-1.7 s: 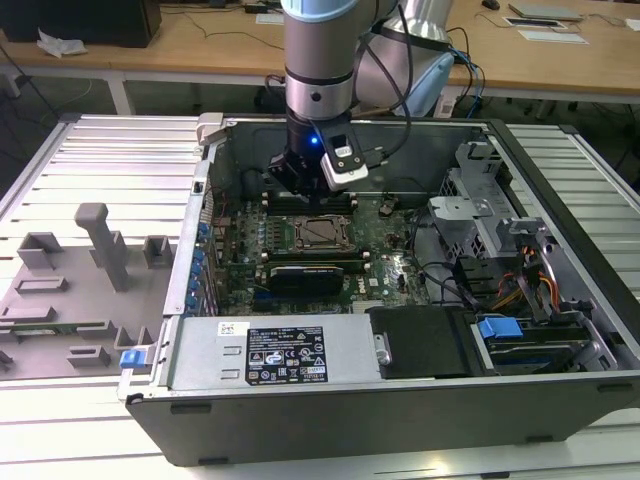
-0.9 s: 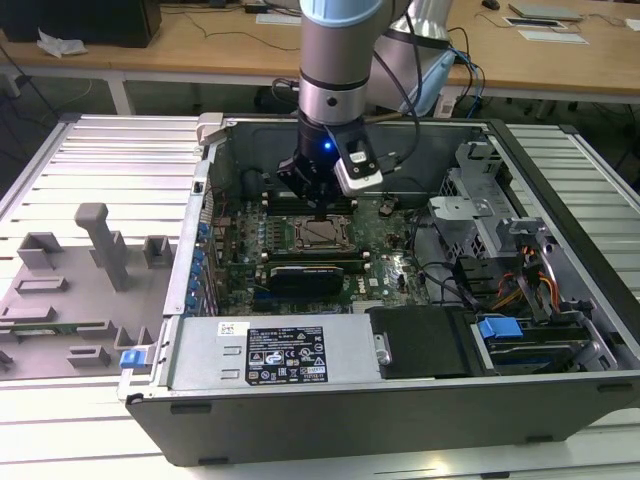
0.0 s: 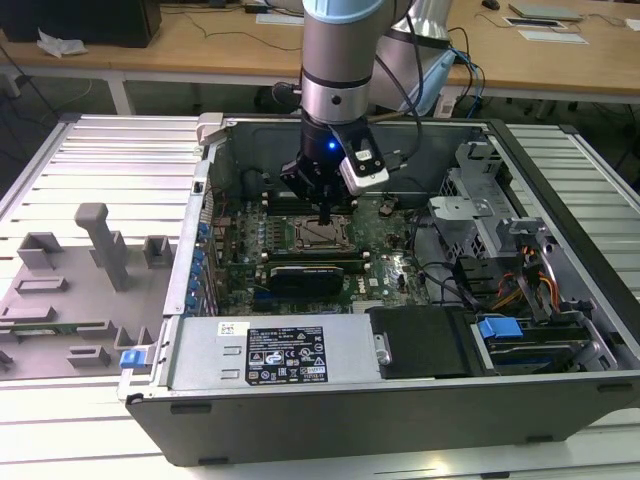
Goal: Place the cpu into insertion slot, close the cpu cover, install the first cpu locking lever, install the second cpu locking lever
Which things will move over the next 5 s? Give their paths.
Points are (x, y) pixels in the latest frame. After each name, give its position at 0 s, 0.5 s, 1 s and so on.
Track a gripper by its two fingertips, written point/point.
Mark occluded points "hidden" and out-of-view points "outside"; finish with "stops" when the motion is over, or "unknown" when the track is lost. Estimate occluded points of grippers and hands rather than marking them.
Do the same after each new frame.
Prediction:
gripper: (325, 221)/(324, 221) (325, 217)/(325, 217) (325, 216)/(325, 216) (325, 216)/(325, 216) (325, 216)/(325, 216) (325, 216)/(325, 216) (323, 224)/(322, 224) (323, 230)/(323, 230) (322, 232)/(322, 232) (321, 232)/(320, 232) (317, 232)/(317, 232)

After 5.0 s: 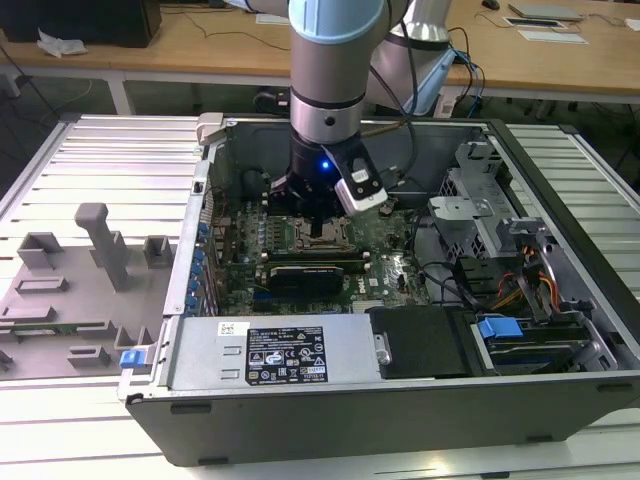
gripper: (317, 232)/(317, 232) (312, 238)/(312, 238) (308, 241)/(307, 241) (306, 244)/(305, 244) (302, 246)/(302, 246) (300, 246)/(299, 246) (298, 246)/(297, 246) stops

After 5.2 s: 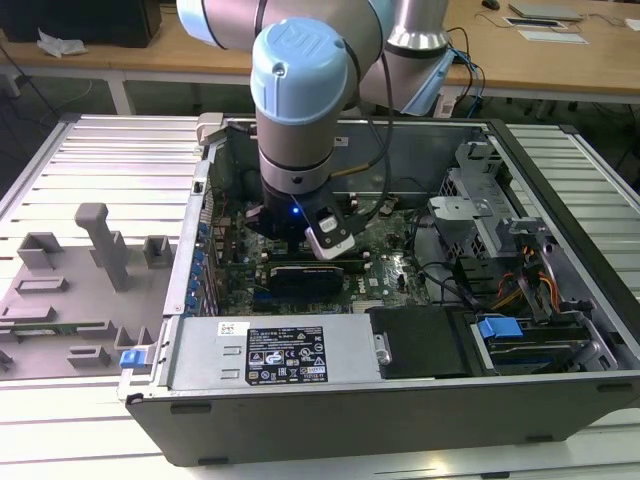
gripper: (294, 247)/(294, 247) (293, 247)/(293, 247) (293, 246)/(293, 246) (293, 243)/(293, 243) (293, 235)/(293, 235) (294, 232)/(293, 232) (305, 233)/(304, 233) (324, 233)/(324, 233) (326, 229)/(325, 229) stops

